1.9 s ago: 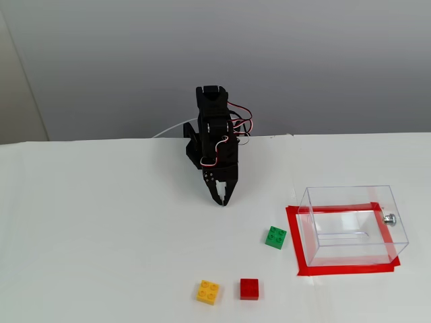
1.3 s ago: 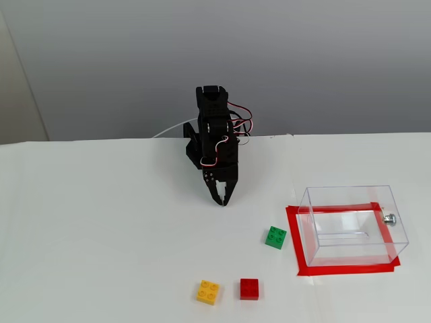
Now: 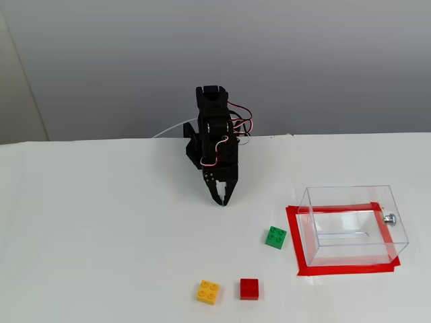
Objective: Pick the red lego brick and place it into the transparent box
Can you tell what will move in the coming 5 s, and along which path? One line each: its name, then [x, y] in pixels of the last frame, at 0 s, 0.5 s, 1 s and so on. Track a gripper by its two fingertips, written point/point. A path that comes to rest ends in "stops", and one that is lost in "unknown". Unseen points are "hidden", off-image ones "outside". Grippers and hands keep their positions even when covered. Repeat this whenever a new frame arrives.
gripper: [223, 218]/[223, 218] [223, 218]/[223, 218] [223, 218]/[223, 218] [224, 221]/[224, 221] [234, 232]/[234, 232] [248, 241]/[248, 241] [254, 266]/[254, 266] [253, 282]/[253, 282] [251, 291]/[248, 291] [262, 291]/[235, 294] [263, 298]/[236, 301]

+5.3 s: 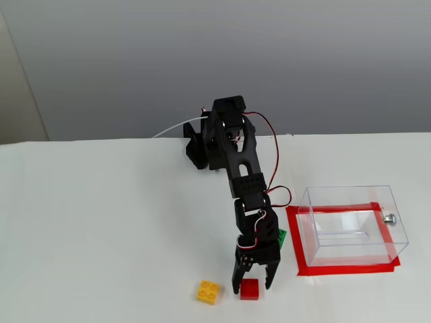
red lego brick: [249, 289] [252, 289] [256, 289] [258, 285] [260, 262] [270, 237] [284, 219] [310, 210] [338, 204] [354, 206] [351, 219]
gripper: [265, 302]/[238, 305] [263, 301]/[236, 305] [263, 302]/[248, 304] [265, 303]/[250, 305] [271, 280]/[255, 283] [270, 243]/[253, 246] [290, 235]/[274, 240] [327, 214]/[316, 222] [350, 208]/[342, 218] [362, 210]/[356, 220] [365, 212]/[360, 222]

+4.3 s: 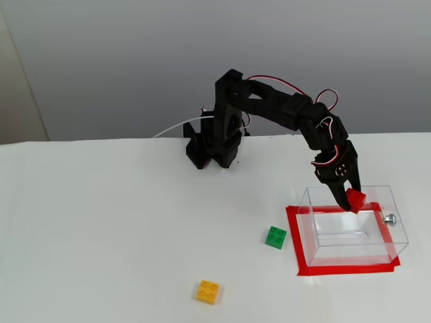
red lego brick: [355, 201] [352, 214] [350, 227] [359, 234] stops
gripper: [359, 207]/[352, 218] [364, 212]/[359, 222] [365, 212]/[357, 226] [365, 211]/[357, 227] [358, 210]/[358, 210] [317, 209]/[317, 209] [249, 193]/[249, 193] [225, 193]/[225, 193] [223, 209]/[223, 209] [225, 223]/[225, 223] [225, 228]/[225, 228]

